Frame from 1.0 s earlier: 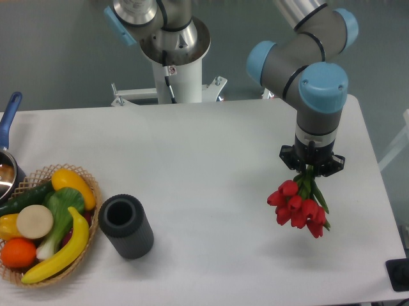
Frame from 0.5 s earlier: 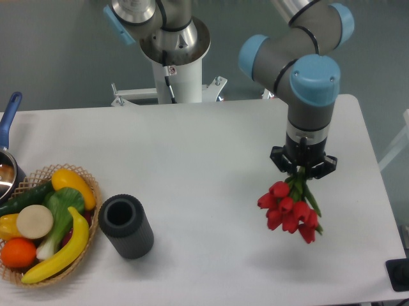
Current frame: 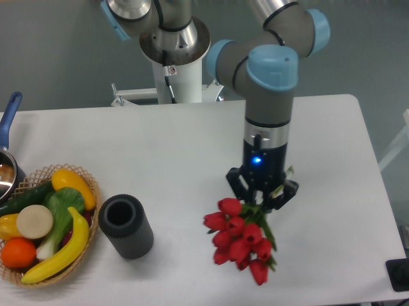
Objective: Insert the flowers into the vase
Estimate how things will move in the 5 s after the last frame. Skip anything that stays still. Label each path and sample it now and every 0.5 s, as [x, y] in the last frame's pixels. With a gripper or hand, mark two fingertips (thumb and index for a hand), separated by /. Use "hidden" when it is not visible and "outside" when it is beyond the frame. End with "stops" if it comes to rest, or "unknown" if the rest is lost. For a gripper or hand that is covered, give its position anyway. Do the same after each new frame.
red tulip bouquet: [245, 232] [196, 237] [151, 225] [126, 214] [105, 207] [84, 201] [76, 207] [88, 208] [100, 205] [112, 204] [122, 207]
gripper: [255, 221]/[255, 221] [211, 231]/[211, 231] [156, 225]/[156, 225] [134, 198]/[134, 198] [121, 194]/[118, 190] [93, 216]/[88, 210] [88, 216]/[83, 209] [100, 219]/[94, 210] [114, 216]/[106, 205] [126, 219]/[112, 199] [145, 213]/[125, 189]

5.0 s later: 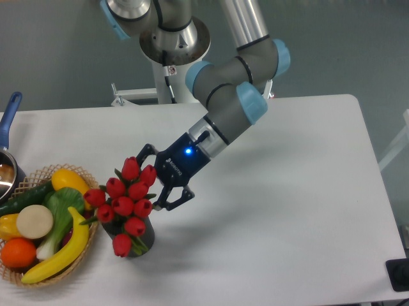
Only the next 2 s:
human hand: outside outside outside [132, 267]/[99, 246] [139, 243]/[97, 227]
gripper: [145, 213]/[125, 189] [170, 207]/[141, 176] [226, 196]/[191, 172] [278, 189]/[239, 171] [308, 175]/[271, 167]

